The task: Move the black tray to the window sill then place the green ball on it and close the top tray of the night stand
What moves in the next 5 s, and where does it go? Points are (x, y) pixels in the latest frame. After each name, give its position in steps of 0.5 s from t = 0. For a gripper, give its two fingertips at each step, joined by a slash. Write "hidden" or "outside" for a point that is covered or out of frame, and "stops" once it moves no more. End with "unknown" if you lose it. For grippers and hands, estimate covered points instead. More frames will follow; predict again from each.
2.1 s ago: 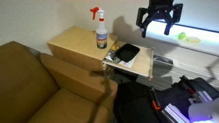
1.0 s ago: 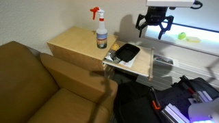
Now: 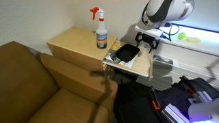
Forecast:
black plastic tray: (127, 53) (127, 53) (127, 53) (127, 53) (128, 53) (132, 51) (148, 46) (166, 36) (174, 29) (174, 25) (169, 26)
gripper: (149, 52)/(138, 47) (140, 57)/(131, 51) (139, 58)/(130, 53) (137, 60)/(129, 55) (135, 59)/(131, 56) (137, 55)/(136, 55) (159, 52)/(159, 52) (182, 40)/(181, 39) (182, 37)/(182, 37) (176, 26)/(176, 26) (170, 31)/(170, 31)

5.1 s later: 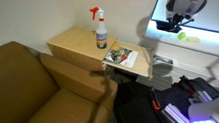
black plastic tray: (168, 27) (163, 30) (165, 33) stops
green tennis ball: (182, 36) (182, 36) (182, 36) (182, 36) (182, 36) (182, 36) (182, 36) (182, 36) (182, 36) (182, 35) (181, 28)
gripper: (169, 32)/(169, 31) (162, 35)/(162, 35) (165, 39)/(165, 38) (168, 39)/(168, 35) (189, 28)/(187, 22) (206, 17)/(203, 12) (189, 32)/(188, 27) (184, 34)/(185, 29) (182, 36)/(183, 32) (183, 39)/(184, 36) (185, 38)/(186, 35)

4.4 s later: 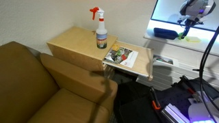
green tennis ball: (182, 36) (181, 29) (181, 23) (179, 21) (173, 29) (167, 33) (169, 26) (171, 28) (170, 32) (170, 34) (171, 34)
gripper: (183, 39)/(183, 35) (186, 39)/(186, 36) (185, 29)/(186, 26) (181, 23)/(180, 20) (176, 33)/(175, 30) (169, 37)/(168, 33) (170, 30)/(171, 26) (172, 31)/(172, 28) (172, 35)/(173, 32) (172, 39)/(173, 35) (175, 38)/(176, 33)

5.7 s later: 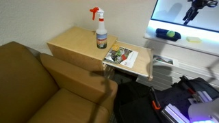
shallow wooden drawer: (130, 58) (130, 58) (130, 58) (130, 58) (130, 58) (129, 58) (117, 55) (107, 52) (102, 50) (102, 50) (99, 49)
gripper: (185, 25)/(184, 21) (210, 29)/(200, 28) (195, 47)/(188, 42) (176, 60)/(173, 54) (172, 65)/(169, 59) (157, 66)/(155, 60) (143, 65)/(141, 60) (133, 61)/(129, 56) (141, 62)/(135, 57) (135, 63)/(130, 58) (124, 60)/(119, 55)

